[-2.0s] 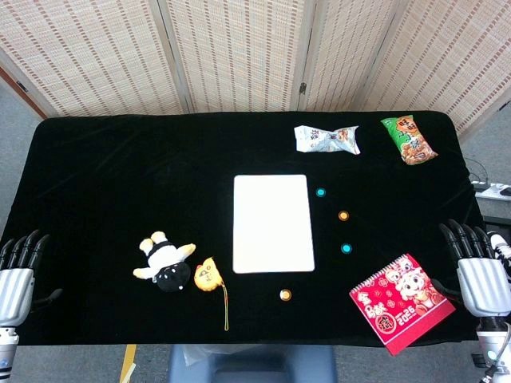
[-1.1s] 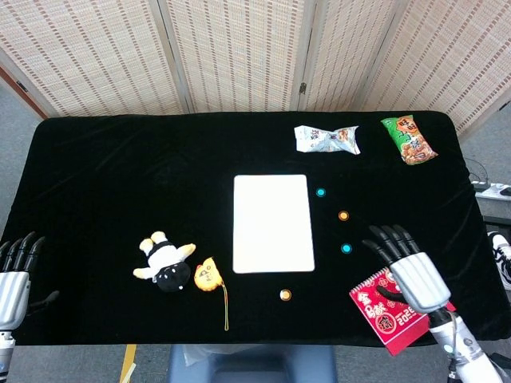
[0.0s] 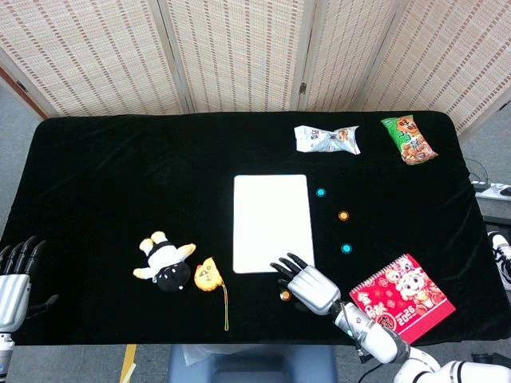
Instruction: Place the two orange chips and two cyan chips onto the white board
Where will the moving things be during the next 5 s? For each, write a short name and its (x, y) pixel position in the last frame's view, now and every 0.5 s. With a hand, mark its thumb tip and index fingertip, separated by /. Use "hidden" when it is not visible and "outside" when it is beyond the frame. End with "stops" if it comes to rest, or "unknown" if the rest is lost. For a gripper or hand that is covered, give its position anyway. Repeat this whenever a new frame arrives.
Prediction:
orange chip: (285, 295) (285, 295) (285, 295) (284, 290) (278, 269) (263, 255) stops
right robot hand: (295, 305)/(279, 282) (288, 301)/(275, 282) (288, 300)/(277, 285) (289, 295)/(277, 281) (283, 275)/(272, 262) (272, 256)/(260, 239) (301, 235)/(285, 203) (345, 219)/(339, 198) (346, 223)/(343, 208) stops

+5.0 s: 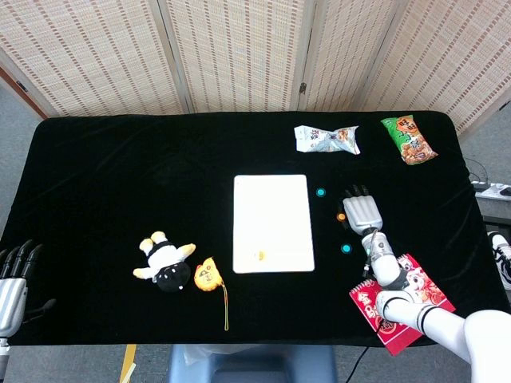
orange chip: (341, 216) (314, 228) (282, 250) (272, 251) stops
cyan chip: (346, 248) hidden (346, 248) (346, 248) hidden (346, 248) (346, 248) (344, 246) (330, 232) (300, 214) (287, 212)
right robot hand: (343, 222)/(340, 209) (315, 234)/(311, 220) (285, 256)/(277, 243) (279, 258)/(267, 243) (308, 247)/(295, 222) (347, 255)/(341, 233) (348, 255)/(343, 239) (347, 251)/(342, 239) (332, 238)/(327, 225) (303, 219)/(295, 199) (306, 209)/(297, 184)

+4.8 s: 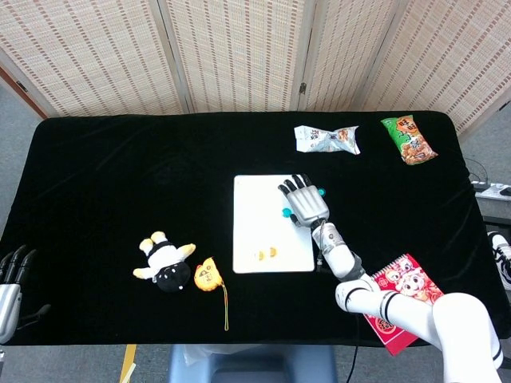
cyan chip: (320, 192) (320, 192) (320, 192) (320, 192) (320, 193) (314, 199) (299, 217) (293, 223) (289, 224) stops
left robot hand: (50, 306)/(36, 250) (54, 305)/(42, 249) (53, 306)/(41, 250) (53, 307)/(40, 251) (53, 308)/(39, 252) (54, 307)/(40, 251) (56, 307)/(43, 251) (54, 308)/(41, 253) (54, 309)/(40, 253) (56, 306)/(43, 251) (64, 300)/(52, 245)
right robot hand: (291, 215)/(279, 188) (328, 199)/(323, 179) (326, 200)/(320, 180) (324, 200)/(318, 181) (323, 199)/(316, 184) (316, 205)/(309, 191) (302, 223)/(294, 209) (295, 229)/(286, 215) (292, 230)/(282, 215) (301, 223)/(289, 202) (353, 228)/(346, 192)

